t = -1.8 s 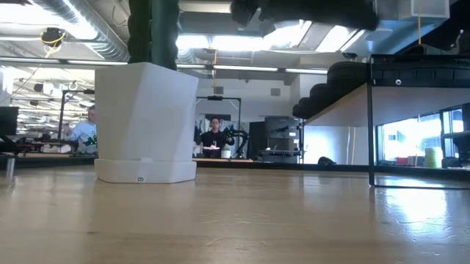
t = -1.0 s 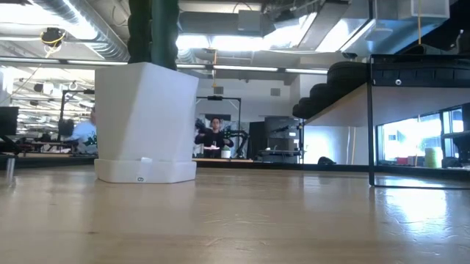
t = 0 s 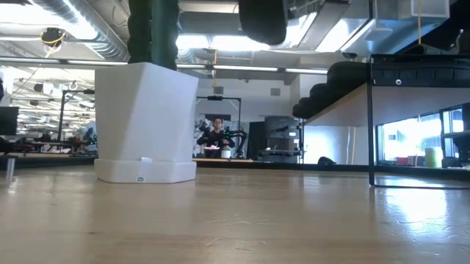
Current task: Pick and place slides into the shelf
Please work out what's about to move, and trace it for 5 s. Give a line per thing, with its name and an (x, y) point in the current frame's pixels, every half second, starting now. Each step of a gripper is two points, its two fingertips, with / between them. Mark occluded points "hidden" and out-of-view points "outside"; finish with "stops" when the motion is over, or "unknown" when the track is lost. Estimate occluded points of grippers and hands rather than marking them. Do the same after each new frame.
black slide sandal: (263, 10) (251, 46) (238, 82) (229, 115) (233, 136) (237, 158) stops
robot's left gripper: outside outside (175, 35)/(182, 28) (166, 62)/(173, 58) (161, 78)/(168, 76) (159, 85)/(165, 82) (159, 90)/(164, 83) (153, 134)/(157, 125) (172, 158)/(173, 149) (174, 166)/(175, 158) (169, 152)/(173, 144)
robot's right gripper: outside (257, 40)/(257, 40) (239, 77)/(239, 77) (242, 110)/(242, 110) (243, 118)/(244, 118) (239, 118)/(244, 118) (230, 80)/(237, 81) (246, 1)/(251, 5) outside/(264, 1) outside/(266, 3) (262, 0)/(267, 4)

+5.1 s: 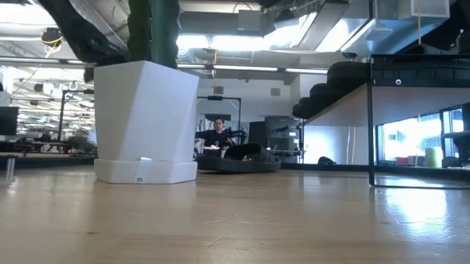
cactus in white pot: (147, 100) (147, 100) (147, 100) (148, 100) (150, 100) (159, 101) (184, 103) (199, 103) stops
robot's left gripper: (164, 144)/(168, 136) (120, 104)/(128, 93) (116, 90)/(124, 79) (111, 99)/(118, 90) (111, 106)/(119, 100) (120, 119)/(126, 114) (148, 114)/(152, 101) (151, 120)/(155, 106) (175, 124)/(179, 118) (188, 156)/(192, 155) (193, 170)/(200, 168)
robot's right gripper: (263, 1)/(268, 4) (265, 5)/(270, 8) (267, 8)/(272, 10) (270, 11)/(275, 13) (270, 11)/(275, 13) (271, 12)/(276, 14) (275, 15)/(279, 17) (278, 17)/(282, 19) stops

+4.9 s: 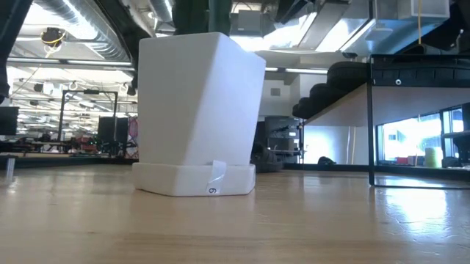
black slide sandal: (242, 159) (248, 159) (255, 159) (261, 159) stops
robot's left gripper: (190, 172)/(196, 170) (199, 161)/(209, 158) (207, 146)/(217, 141) (213, 146)/(221, 136) (214, 151)/(223, 145) (216, 149)/(224, 144) (221, 167)/(230, 163) (214, 164)/(222, 161) (212, 154)/(219, 152) (178, 146)/(183, 144) (185, 156)/(190, 155)
robot's right gripper: (280, 19)/(284, 21) (280, 19)/(284, 21) (280, 19)/(285, 21) (286, 23)/(291, 24) stops

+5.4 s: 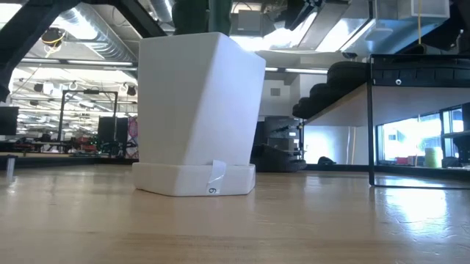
black slide sandal: (264, 159) (274, 160) (278, 161) (278, 161) (278, 161) (278, 161) (286, 161) (296, 161) stops
robot's left gripper: (195, 166)/(201, 166) (219, 160)/(227, 157) (218, 153)/(226, 148) (219, 123)/(224, 116) (212, 151)/(217, 146) (222, 153)/(226, 149) (225, 165)/(231, 163) (241, 167)/(248, 165) (233, 135)/(239, 130) (226, 57)/(230, 48) (212, 42)/(216, 33)
robot's right gripper: (289, 26)/(293, 28) (289, 26)/(293, 28) (290, 27)/(294, 28) (296, 29)/(299, 30) (297, 30)/(300, 31) (297, 30)/(300, 31) (297, 30)/(300, 31) (296, 29)/(299, 30) (288, 26)/(292, 27) (252, 48)/(256, 51) (244, 115)/(248, 116)

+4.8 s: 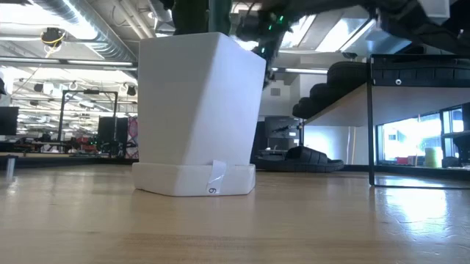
black slide sandal: (298, 161) (298, 161) (300, 161) (313, 161) (328, 161) (334, 161) stops
robot's left gripper: (216, 40)/(219, 30) (210, 45)/(214, 35) (209, 45)/(214, 35) (208, 46)/(213, 38) (208, 47)/(213, 38) (207, 48)/(211, 39) (206, 48)/(210, 40) (207, 48)/(210, 40) (208, 47)/(211, 40) (208, 46)/(211, 40) (211, 44)/(214, 37)
robot's right gripper: (247, 94)/(250, 95) (240, 136)/(242, 137) (243, 156)/(245, 157) (262, 159)/(263, 158) (282, 157)/(283, 155) (291, 156)/(292, 154) (265, 135)/(268, 136) (235, 43)/(236, 49) outside outside outside

